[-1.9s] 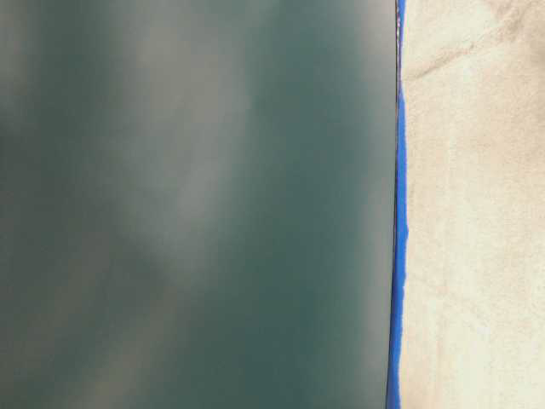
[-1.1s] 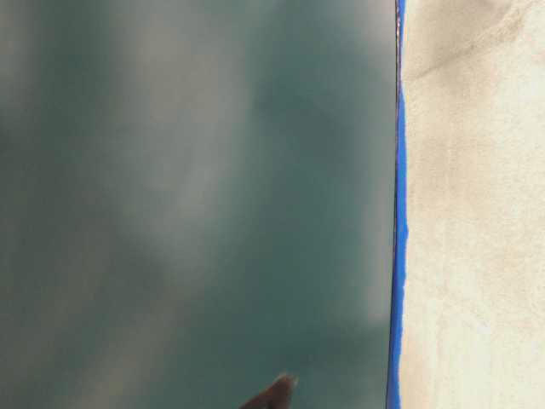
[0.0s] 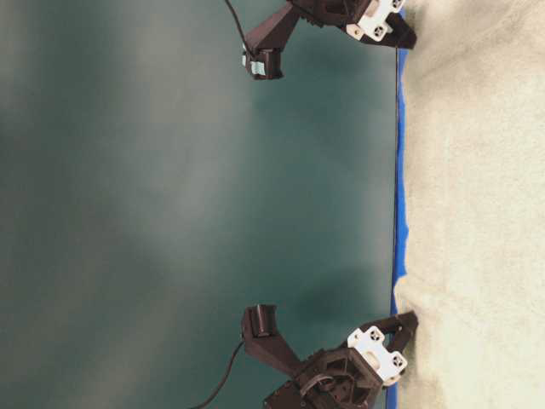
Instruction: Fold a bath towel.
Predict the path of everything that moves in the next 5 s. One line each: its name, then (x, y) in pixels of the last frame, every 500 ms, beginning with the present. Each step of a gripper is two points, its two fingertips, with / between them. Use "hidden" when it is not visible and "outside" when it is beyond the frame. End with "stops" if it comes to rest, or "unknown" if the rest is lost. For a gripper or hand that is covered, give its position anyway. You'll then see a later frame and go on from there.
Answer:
pale green bath towel: (475, 206) (430, 207) (401, 207) (440, 203) (486, 209) (513, 213) (513, 213) (513, 213) (513, 213) (512, 214) (504, 225)
left gripper: (416, 320)/(414, 314) (321, 330)/(318, 324) (244, 339)/(241, 333) outside outside outside outside outside outside outside outside
right gripper: (415, 43)/(413, 38) (327, 28)/(327, 23) (257, 16)/(257, 11) outside outside outside outside outside outside outside outside

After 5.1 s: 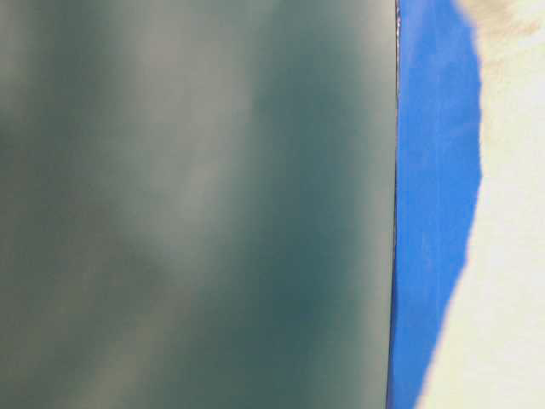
pale green bath towel: (502, 228) (382, 205) (324, 216) (273, 221) (275, 205) (412, 179) (466, 174) (469, 180) stops
right gripper: outside outside outside outside outside (325, 149)/(324, 144) (329, 165)/(326, 159) (329, 162)/(325, 156) (336, 85)/(332, 80) (400, 59)/(397, 55) (404, 63)/(404, 58)

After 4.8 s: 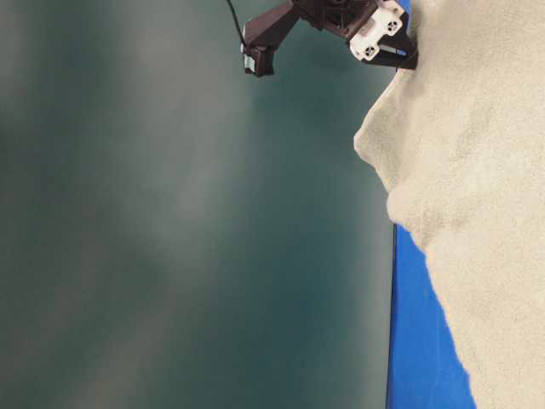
pale green bath towel: (472, 182) (467, 177) (466, 177) (475, 195) (483, 209) stops
right gripper: (416, 66)/(416, 61) (389, 58)/(389, 53) (384, 86)/(383, 81) (427, 176)/(424, 170) (482, 223)/(474, 215) (457, 233)/(444, 221) (341, 179)/(332, 155) (303, 148)/(298, 118) (311, 140)/(305, 109) (319, 130)/(312, 103) (317, 89)/(311, 70)

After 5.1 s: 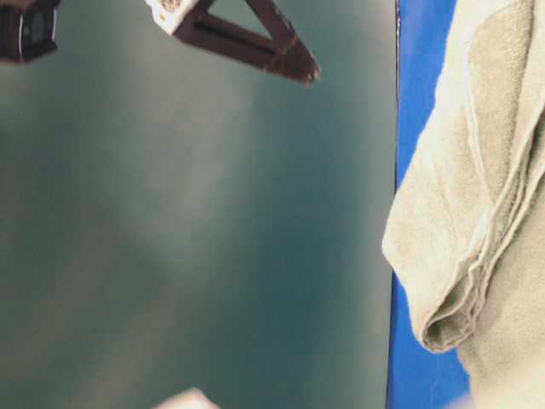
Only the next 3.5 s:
pale green bath towel: (480, 206) (441, 227) (457, 182) (464, 207) stops
left gripper: outside (319, 188)/(296, 181) (386, 127)/(368, 119) (392, 116)/(340, 85) (271, 208)/(225, 180) (165, 331)/(137, 297) outside outside
right gripper: (316, 78)/(310, 60) (285, 2)/(280, 0) outside outside outside outside outside outside

